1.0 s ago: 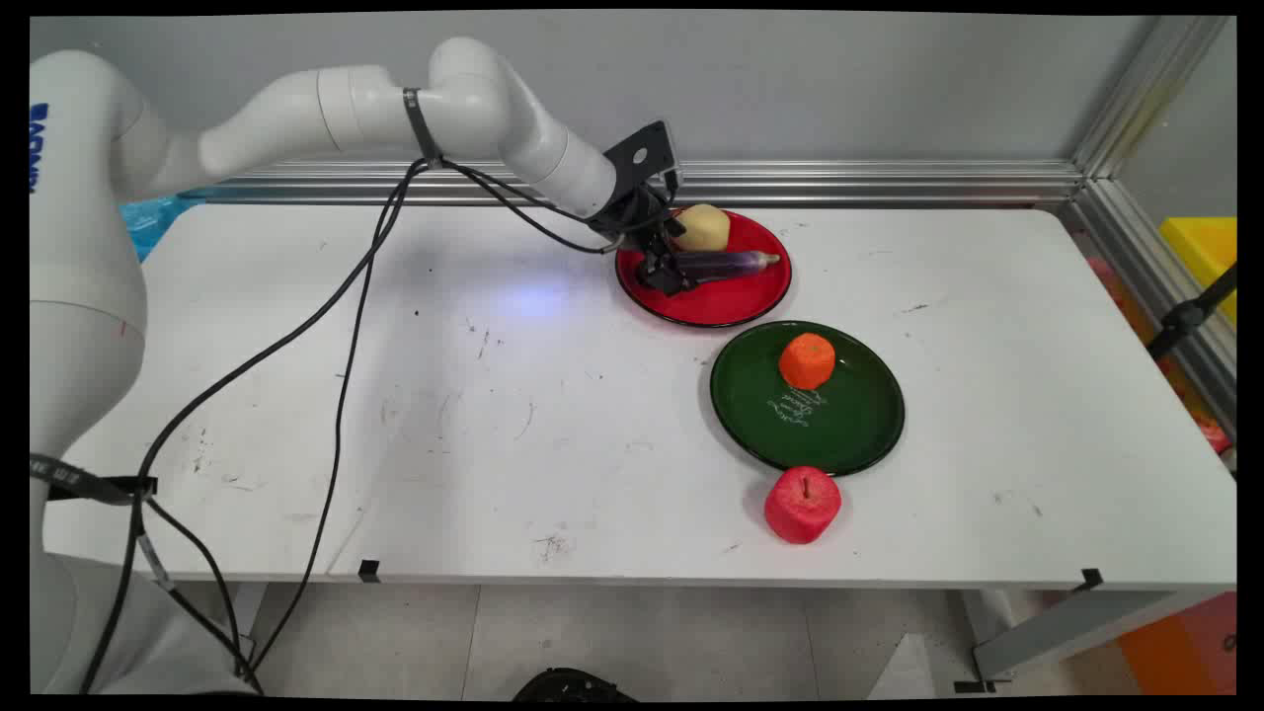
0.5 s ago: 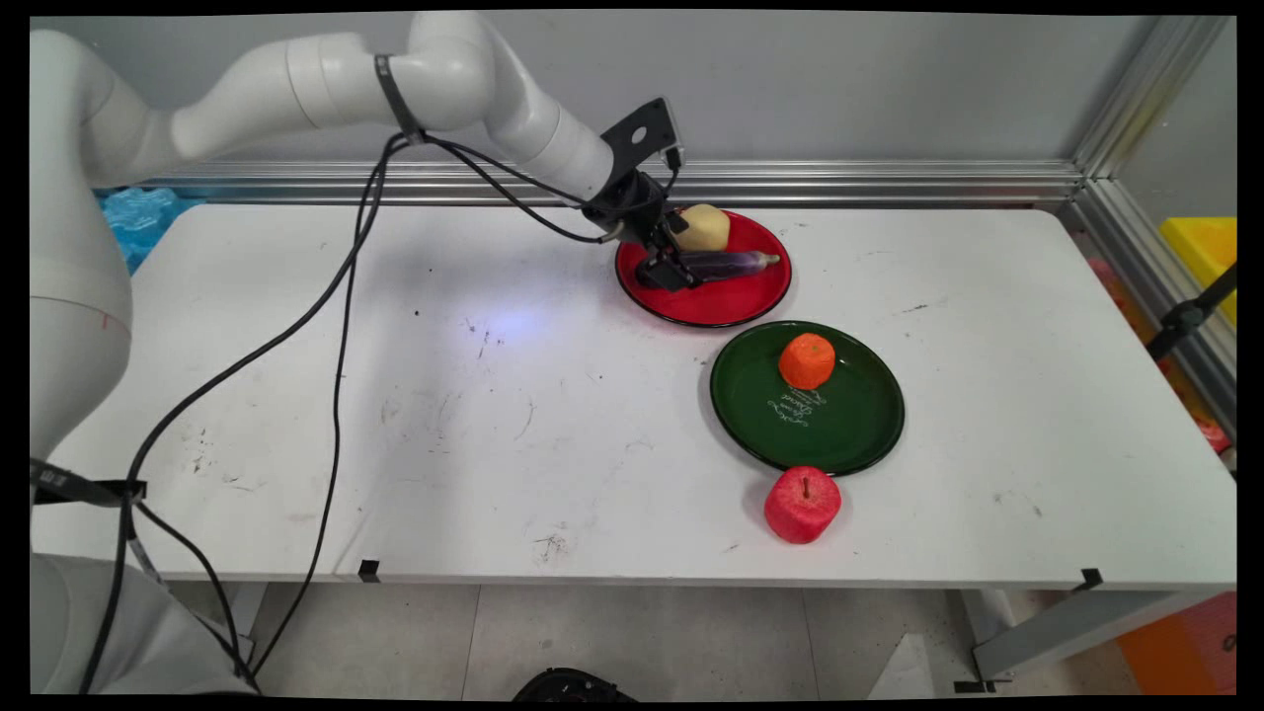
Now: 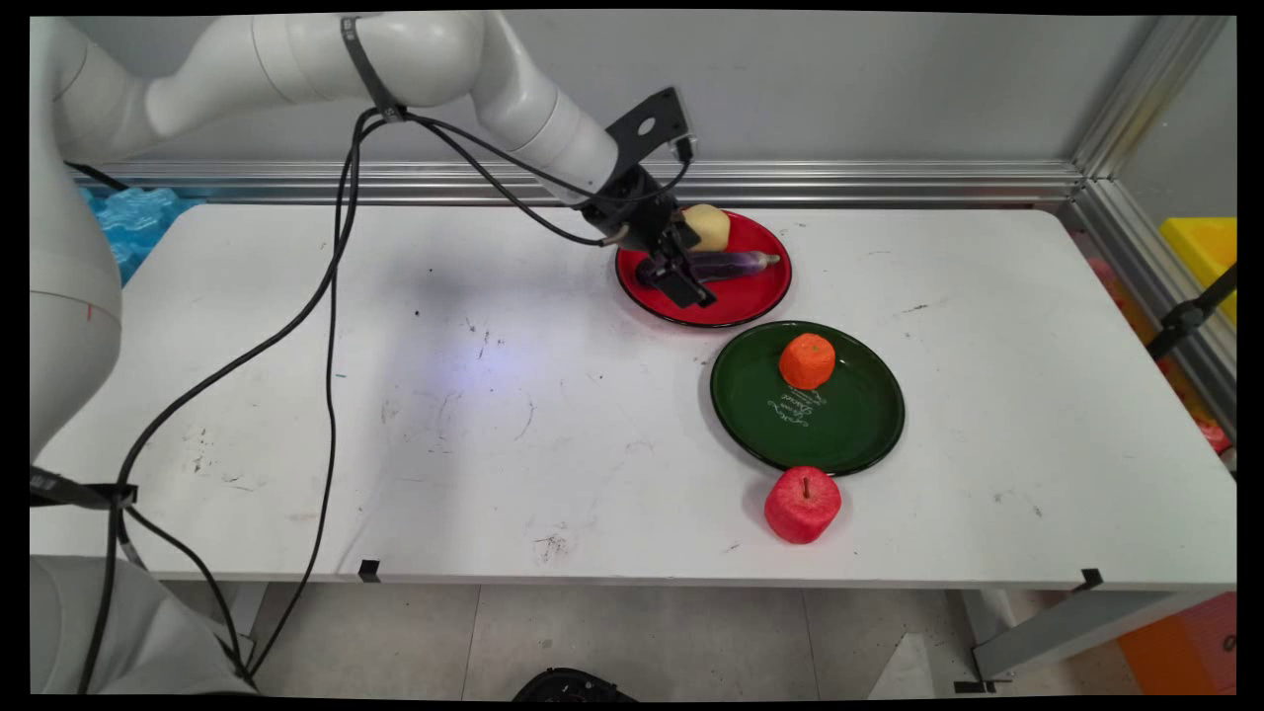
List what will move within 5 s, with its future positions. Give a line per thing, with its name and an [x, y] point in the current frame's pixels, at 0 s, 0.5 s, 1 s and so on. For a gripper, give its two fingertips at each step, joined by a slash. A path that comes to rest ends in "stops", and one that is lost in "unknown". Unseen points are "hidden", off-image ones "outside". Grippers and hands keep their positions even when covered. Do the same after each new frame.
orange fruit: [806, 361] [806, 361] [806, 361] [806, 361] [806, 361] [808, 361] [810, 350] [790, 320] [748, 290] [729, 282] [725, 286]
black robot gripper: [701, 302]/[693, 241] [749, 319]/[738, 258] [778, 353]/[765, 290] [793, 366]/[779, 305] [806, 376]/[791, 317] [813, 376]/[802, 335] [813, 362]/[803, 328] [792, 332]/[782, 297] [750, 302]/[742, 269] [730, 294]/[724, 261] [725, 298]/[719, 265]

